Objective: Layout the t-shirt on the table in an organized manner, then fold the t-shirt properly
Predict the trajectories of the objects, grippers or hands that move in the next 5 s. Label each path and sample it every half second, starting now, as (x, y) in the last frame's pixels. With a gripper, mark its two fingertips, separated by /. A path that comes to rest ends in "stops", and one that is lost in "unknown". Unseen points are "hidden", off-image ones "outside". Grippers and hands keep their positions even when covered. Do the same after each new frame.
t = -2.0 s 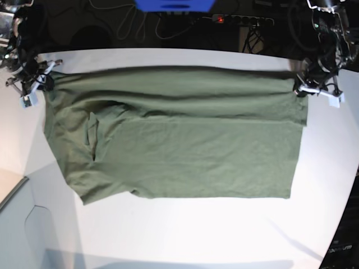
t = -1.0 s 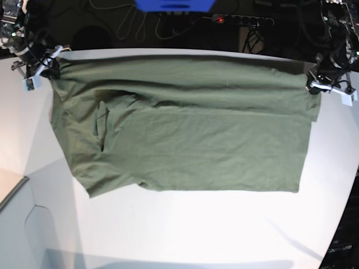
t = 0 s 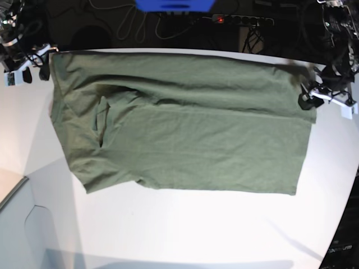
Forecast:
green t-shirt: (181, 122) (181, 122) (181, 122) (181, 122) (181, 122) (181, 122) (181, 121) (180, 109) (178, 102) stops
robot's left gripper: (318, 97)/(304, 106) (324, 144)/(312, 154) (323, 167)/(307, 177) (315, 155)/(298, 163) (309, 155)/(292, 163) (301, 158)/(300, 158) (304, 160)/(303, 161) (315, 154)/(314, 154) (303, 115)/(302, 116) (304, 112)/(298, 114) (317, 131)/(299, 139)
robot's right gripper: (47, 79)/(32, 81) (65, 131)/(48, 135) (73, 168)/(57, 169) (79, 163)/(64, 162) (86, 159)/(83, 159) (85, 159)/(84, 159) (81, 169)/(79, 169) (59, 152)/(58, 152) (66, 119)/(64, 119) (65, 115)/(61, 116) (57, 133)/(39, 133)

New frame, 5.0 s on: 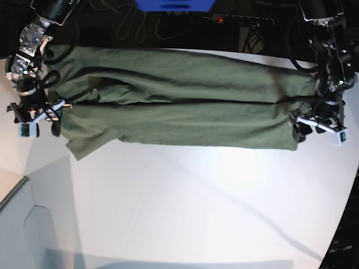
green t-shirt: (176, 100) (176, 100) (176, 100) (176, 100) (176, 100) (177, 100) (179, 115) (180, 112) (181, 107) (180, 98) (177, 92)
robot's left gripper: (317, 131)/(299, 139) (308, 146)/(292, 155) (300, 146)/(285, 152) (291, 147)/(290, 148) (291, 147)/(290, 147) (291, 150)/(290, 150) (294, 184)/(293, 184) (304, 197)/(303, 197) (305, 170)/(304, 170) (314, 145)/(313, 145) (315, 136)/(314, 137)
robot's right gripper: (57, 133)/(39, 133) (62, 137)/(45, 137) (61, 143)/(44, 143) (82, 154)/(64, 156) (85, 150)/(69, 151) (87, 154)/(86, 154) (75, 182)/(73, 183) (70, 192)/(68, 192) (74, 155)/(72, 155) (73, 123)/(72, 124) (58, 104)/(56, 104)

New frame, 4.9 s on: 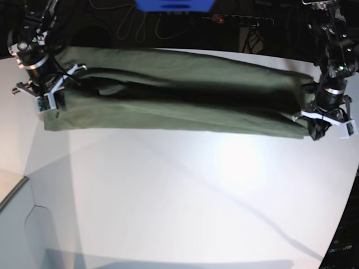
green t-shirt: (178, 92) (176, 90) (176, 90) (176, 90) (176, 90) (176, 90) (176, 90) (166, 94) (154, 98) (143, 97) (140, 97)
robot's left gripper: (315, 137)/(315, 137) (313, 127)/(312, 128) (319, 120)/(318, 120) (313, 102)/(312, 103) (321, 106)/(308, 113) (315, 104)/(302, 112) (304, 108)/(303, 109) (299, 127)/(297, 128) (199, 120)/(197, 120) (159, 112)/(158, 112) (145, 112)/(143, 111)
robot's right gripper: (63, 107)/(61, 107) (68, 99)/(67, 99) (80, 75)/(79, 76) (82, 77)/(81, 78) (82, 77)/(81, 78) (82, 79)/(81, 79) (84, 82)/(83, 82) (88, 94)/(87, 94) stops

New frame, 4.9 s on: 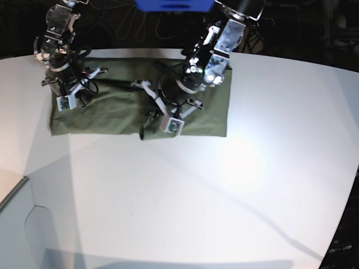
green t-shirt: (141, 97) (139, 97) (137, 97) (136, 97) (136, 97) (136, 97) (136, 98) (141, 99) (162, 100) (179, 100) (180, 98)
robot's left gripper: (150, 113)/(148, 113) (141, 109)/(139, 109) (138, 123)/(122, 114) (143, 96)/(134, 91) (132, 92)/(124, 85) (222, 120)/(212, 116) (243, 113)/(234, 112) (234, 115)/(225, 115) (230, 119)/(221, 119) (231, 118)/(222, 117) (268, 112)/(259, 112)
robot's right gripper: (88, 96)/(87, 96) (88, 96)/(87, 96) (93, 96)/(83, 97) (84, 107)/(71, 109) (70, 105)/(53, 104) (76, 99)/(60, 98) (71, 100)/(70, 100) (84, 115)/(82, 115) (158, 117)/(156, 118) (203, 104)/(202, 105) (209, 95)/(199, 106)

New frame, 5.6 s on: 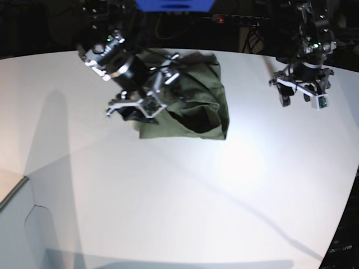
green t-shirt: (182, 96) (182, 96) (183, 96) (183, 95) (181, 96) (174, 98) (167, 100) (167, 100) (162, 104) (150, 109) (134, 98)
robot's left gripper: (304, 99)/(284, 103) (307, 100)/(287, 104) (306, 100)/(286, 104) (304, 99)/(287, 105) (303, 98)/(285, 104) (242, 92)/(221, 93) (217, 98)/(194, 103) (207, 101)/(191, 106) (190, 115)/(187, 115) (176, 137)/(173, 135) (143, 133)/(143, 130)
robot's right gripper: (182, 103)/(160, 120) (155, 103)/(133, 117) (215, 72)/(197, 91) (186, 98)/(166, 116) (158, 106)/(138, 118) (140, 122)/(118, 133) (139, 119)/(117, 129) (140, 120)/(117, 130) (139, 120)/(117, 130) (96, 120)/(73, 125) (68, 110)/(46, 110)

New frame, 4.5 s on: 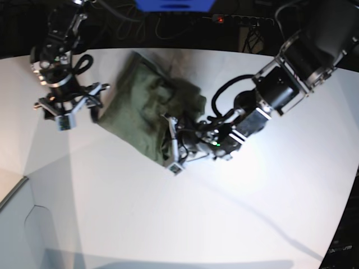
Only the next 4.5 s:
green t-shirt: (150, 109) (134, 98) (133, 98) (131, 99) stops
robot's left gripper: (176, 137)/(173, 135) (143, 133)/(143, 130) (143, 133)/(143, 128) (130, 134)/(131, 128) (133, 153)/(137, 123) (129, 183)/(131, 149) (274, 177)/(247, 161) (280, 82)/(268, 78) (250, 9)/(249, 9) (240, 13)/(240, 13)
robot's right gripper: (96, 120)/(73, 125) (68, 110)/(46, 110) (68, 107)/(46, 108) (68, 102)/(47, 103) (68, 102)/(46, 103) (69, 104)/(47, 105) (71, 83)/(50, 85) (69, 50)/(68, 50) (109, 8)/(108, 8) outside

